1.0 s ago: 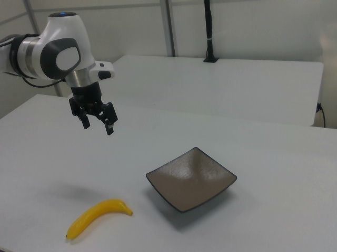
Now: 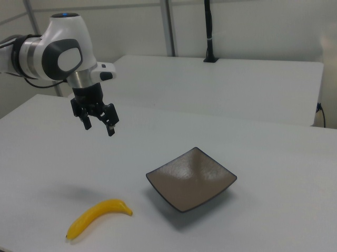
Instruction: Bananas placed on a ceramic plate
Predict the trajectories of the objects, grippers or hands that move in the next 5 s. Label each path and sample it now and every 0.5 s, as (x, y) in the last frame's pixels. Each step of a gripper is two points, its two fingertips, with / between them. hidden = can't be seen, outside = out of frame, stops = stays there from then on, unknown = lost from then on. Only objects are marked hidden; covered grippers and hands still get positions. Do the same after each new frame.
yellow banana: (95, 213) (95, 213) (95, 213) (95, 213) (95, 213) (96, 210) (97, 190) (99, 169) (127, 153) (160, 150) (180, 159)
gripper: (111, 134)/(90, 129) (111, 138)/(90, 132) (105, 163)/(84, 156) (100, 194)/(80, 186) (103, 214)/(88, 202) (98, 219)/(91, 213) (99, 214)/(94, 210) (101, 177)/(96, 173) (122, 152)/(118, 148) (163, 156)/(159, 151) (187, 165)/(180, 154)

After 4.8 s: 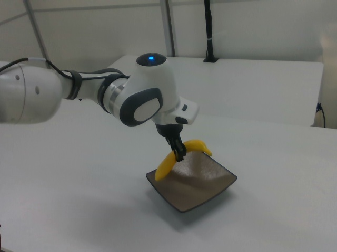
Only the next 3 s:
yellow banana: (179, 154) (182, 165) (185, 175) (185, 178) stops
gripper: (180, 160)/(176, 154) (189, 166)/(178, 148) (181, 156)/(164, 143) (152, 144)/(133, 134) (120, 121)/(100, 113) (118, 123)/(98, 116) unknown

